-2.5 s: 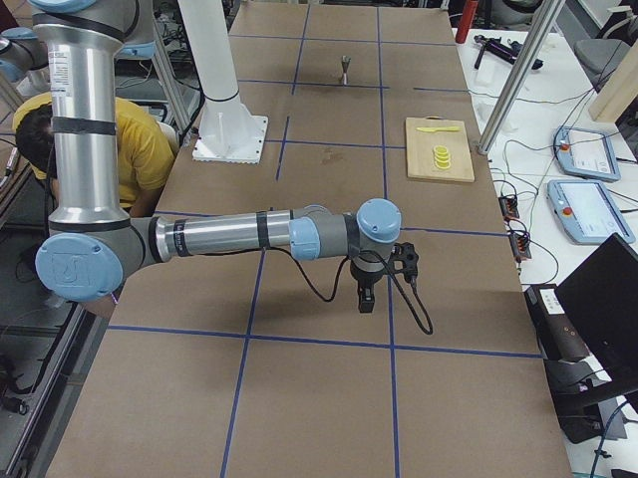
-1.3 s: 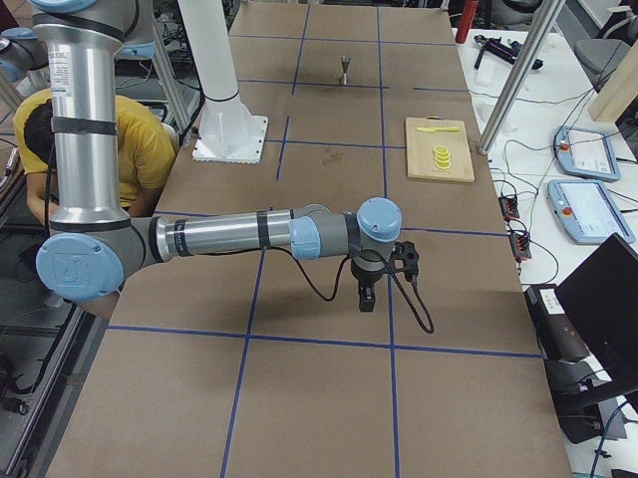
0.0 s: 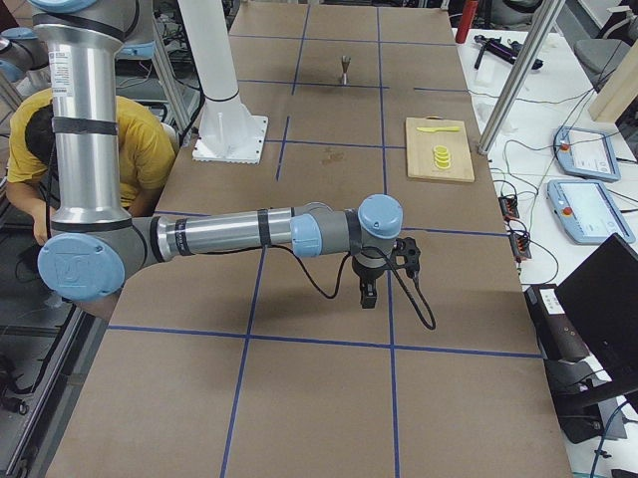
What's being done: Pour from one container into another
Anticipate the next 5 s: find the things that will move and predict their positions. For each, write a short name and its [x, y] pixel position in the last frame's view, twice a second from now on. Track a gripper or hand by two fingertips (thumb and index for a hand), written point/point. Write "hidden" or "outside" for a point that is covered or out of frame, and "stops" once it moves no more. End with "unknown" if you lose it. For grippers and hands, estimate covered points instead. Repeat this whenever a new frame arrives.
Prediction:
robot's left gripper: outside outside outside [366, 8]/[361, 13] [363, 32]/[358, 39] [352, 47]/[350, 55] [345, 49]/[345, 57] [340, 52]/[340, 62] [339, 57]/[338, 67] [339, 66]/[339, 77] [339, 72]/[339, 82]
robot's right gripper: [362, 270]/[365, 303] [362, 271]/[364, 303] [362, 270]/[364, 302] [362, 269]/[365, 302] [363, 264]/[367, 297] [364, 258]/[369, 290] [364, 257]/[372, 288] stops

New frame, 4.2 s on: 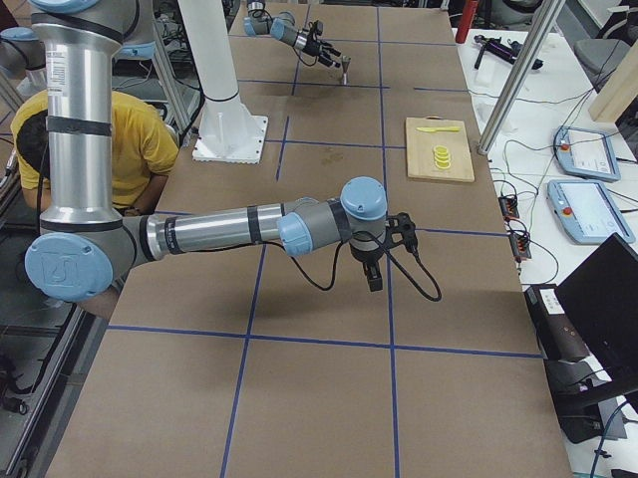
robot's left gripper: [339, 60]/[339, 70] [339, 70]/[339, 80] [340, 72]/[340, 83] [341, 72]/[341, 82] [342, 72]/[343, 82] [343, 74]/[343, 84] [344, 73]/[345, 83] stops

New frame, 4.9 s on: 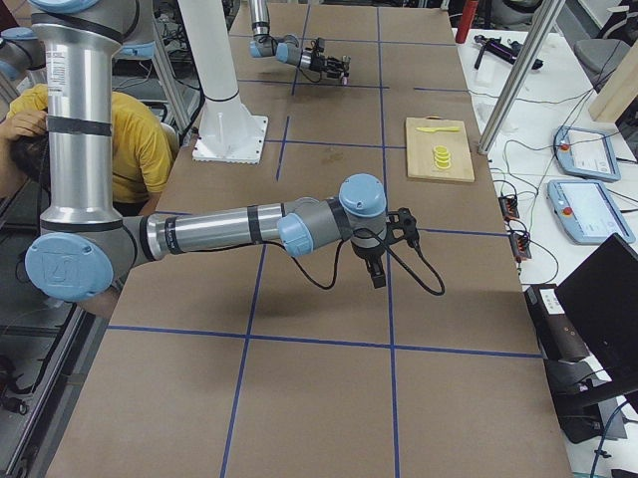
metal jigger: [345, 70] [345, 67] [345, 65] [345, 61] [342, 70] [340, 80] [337, 90] [340, 98] [343, 106] [345, 111] [346, 111]
robot's left gripper: [347, 73]/[347, 79] [347, 74]/[347, 77] [348, 71]/[348, 73] [348, 66]/[347, 69] [346, 71]/[345, 74] [344, 84]/[342, 86] [342, 96]/[339, 99] [340, 109]/[337, 112] [345, 116]/[341, 119] [350, 119]/[346, 122] [351, 119]/[347, 122]
robot's right gripper: [368, 251]/[378, 282] [369, 252]/[378, 283] [370, 251]/[380, 282] [371, 249]/[381, 279] [373, 245]/[385, 275] [376, 234]/[389, 261] [371, 207]/[381, 234] [356, 176]/[363, 202] [341, 165]/[345, 190] [336, 171]/[337, 194] [324, 183]/[323, 205]

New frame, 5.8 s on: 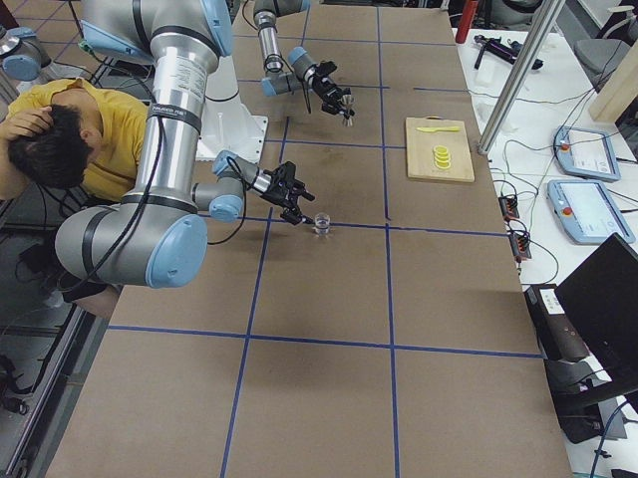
robot's right gripper: [314, 201]/[312, 222] [312, 207]/[311, 227] [313, 209]/[312, 228] [313, 214]/[312, 232] [316, 217]/[315, 235] [320, 215]/[319, 233] [323, 218]/[321, 235] [324, 219]/[322, 237] [324, 220]/[323, 237] [324, 220]/[323, 237] [327, 215]/[326, 232]

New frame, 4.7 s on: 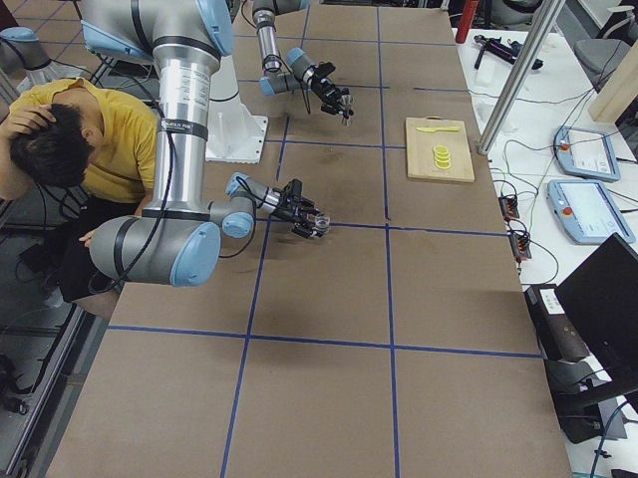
small clear glass: [322, 224] [323, 222] [324, 220] [325, 213] [329, 191] [334, 163] [339, 136] [345, 110] [347, 101] [348, 95] [348, 92]
hand on the right: [79, 239]/[85, 245] [78, 238]/[84, 244] [78, 236]/[84, 242] [74, 230]/[79, 236] [71, 227]/[76, 233] stops
robot's right gripper: [325, 218]/[324, 235] [327, 215]/[327, 231] [329, 220]/[329, 234] [332, 215]/[332, 225] [334, 196]/[335, 206] [340, 163]/[341, 173] [345, 129]/[347, 138] [348, 114]/[351, 122] [351, 106]/[354, 112] [351, 99]/[354, 105] [351, 99]/[354, 103]

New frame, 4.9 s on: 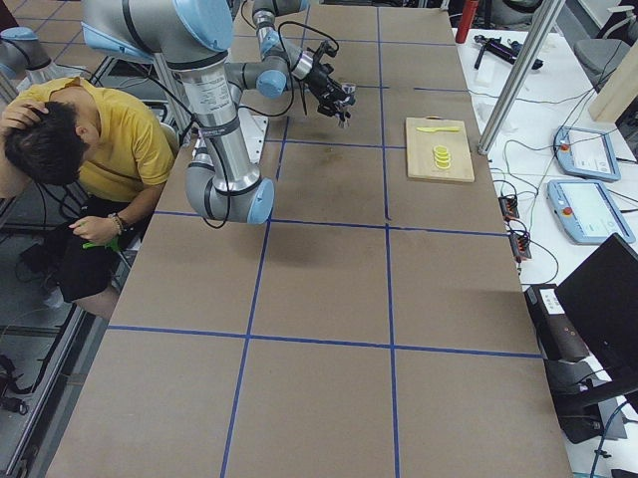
robot's right gripper: [351, 99]/[354, 104] [351, 97]/[355, 101] [351, 96]/[355, 98] [350, 96]/[355, 98] [350, 97]/[356, 97] [351, 98]/[357, 96] [352, 97]/[359, 94] [354, 96]/[361, 92] [356, 95]/[362, 90] stops

